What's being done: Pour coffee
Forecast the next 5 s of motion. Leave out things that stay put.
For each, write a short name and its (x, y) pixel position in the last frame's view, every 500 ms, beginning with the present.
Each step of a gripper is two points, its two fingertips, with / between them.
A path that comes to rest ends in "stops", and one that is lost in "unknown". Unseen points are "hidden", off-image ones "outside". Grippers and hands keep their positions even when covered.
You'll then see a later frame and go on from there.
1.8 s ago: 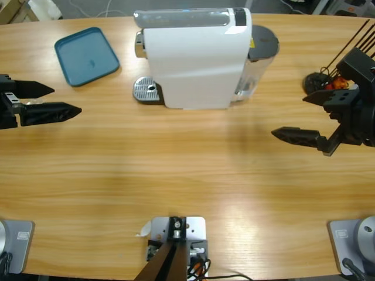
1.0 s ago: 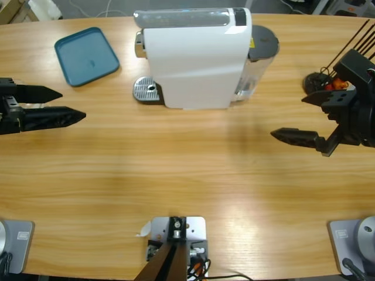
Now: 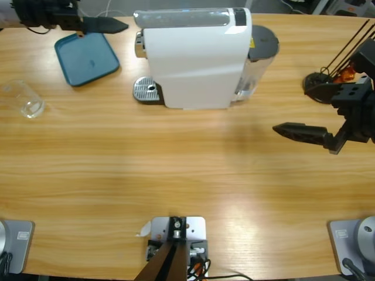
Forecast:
silver coffee machine lever lid: (182, 18) (182, 18) (182, 18) (200, 11) (217, 8) (222, 8) stops
robot's left gripper: (114, 18)/outside (124, 3)/outside (128, 6)/(128, 6) (126, 3)/(126, 3) outside outside (13, 32)/(44, 49) (4, 61)/(32, 79) (2, 65)/(31, 82) stops
robot's right gripper: (292, 129)/(322, 93) (292, 128)/(323, 92) (295, 127)/(325, 91) (295, 127)/(325, 91) (296, 127)/(326, 91) (298, 125)/(330, 89) (308, 94)/(351, 70) (371, 66)/outside (361, 63)/outside outside (365, 62)/outside

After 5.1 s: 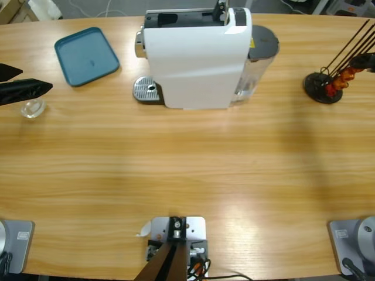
orange coffee capsule: (358, 64) (358, 64) (358, 64) (360, 62) (363, 59) (365, 57) hidden hidden (234, 21) (184, 24) (151, 21)
robot's right gripper: (364, 62)/outside (362, 64)/outside (363, 67)/outside (369, 69)/(374, 70) (372, 69)/(372, 69) outside outside outside (312, 20)/(312, 20) (197, 5)/(197, 5) (170, 9)/(170, 9)

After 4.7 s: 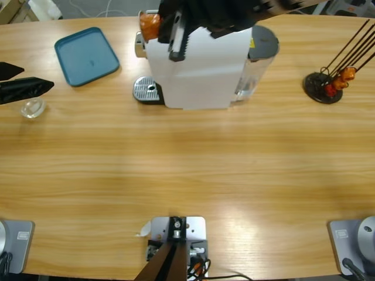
orange coffee capsule: (151, 26) (152, 17) (154, 8) (155, 9) (163, 9) (166, 8) hidden hidden hidden hidden hidden
robot's left gripper: (3, 65)/(32, 82) (5, 66)/(34, 83) (5, 66)/(34, 83) (6, 66)/(35, 83) (7, 67)/(36, 84) (7, 67)/(36, 83) (7, 67)/(36, 83) (7, 67)/(36, 83) (9, 69)/(37, 85) stops
robot's right gripper: (173, 17)/(173, 17) outside outside (172, 2)/(172, 2) outside (178, 17)/outside (175, 22)/outside (163, 28)/outside outside outside outside

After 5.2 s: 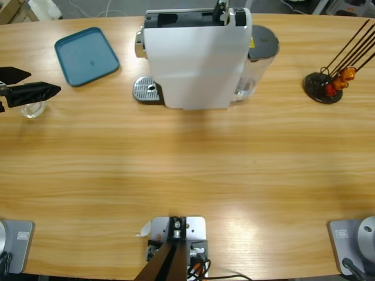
robot's left gripper: (11, 70)/(40, 86) (14, 70)/(42, 87) (15, 70)/(43, 87) (16, 71)/(44, 88) (16, 71)/(44, 88) (18, 73)/(46, 89) stops
robot's right gripper: outside outside outside outside outside outside outside outside outside outside (169, 2)/(169, 2)

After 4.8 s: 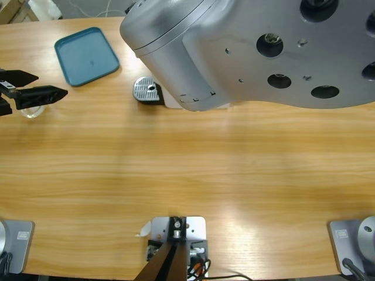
robot's left gripper: (20, 73)/(48, 90) (21, 74)/(49, 91) (21, 75)/(50, 92) (22, 74)/(51, 92) outside/(8, 73) outside outside outside/(7, 86) outside/(6, 87) outside/(11, 84) outside/(17, 84)
robot's right gripper: outside (164, 15)/(164, 15) (143, 28)/(164, 13) (197, 31)/(240, 4) (302, 91)/(341, 63) (298, 103)/(334, 80) (294, 104)/(329, 80) (289, 106)/(324, 81) (287, 105)/(321, 81) (283, 108)/(317, 84) (282, 109)/(315, 85)

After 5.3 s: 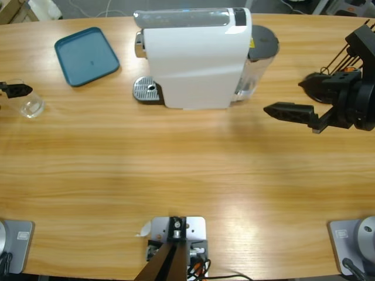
clear glass cup: (23, 99) (21, 98) (52, 70) (89, 64) (121, 68) (136, 74) (139, 78) stops
robot's left gripper: outside/(21, 87) (5, 91)/(21, 89) (35, 78)/(49, 80) (84, 44)/(94, 50) (115, 59)/(124, 67) (132, 61)/(141, 70) (132, 58)/(151, 78) (126, 60)/(144, 81) (87, 49)/(107, 73) (44, 71)/(66, 92) (17, 81)/(44, 93)
robot's right gripper: (282, 109)/(315, 85) (281, 109)/(315, 85) (281, 109)/(314, 85) (280, 110)/(313, 86) (280, 109)/(313, 86) (279, 110)/(312, 87) (279, 110)/(312, 87) (275, 113)/(308, 90) (275, 114)/(307, 91) (280, 111)/(315, 89) (320, 49)/(320, 49)

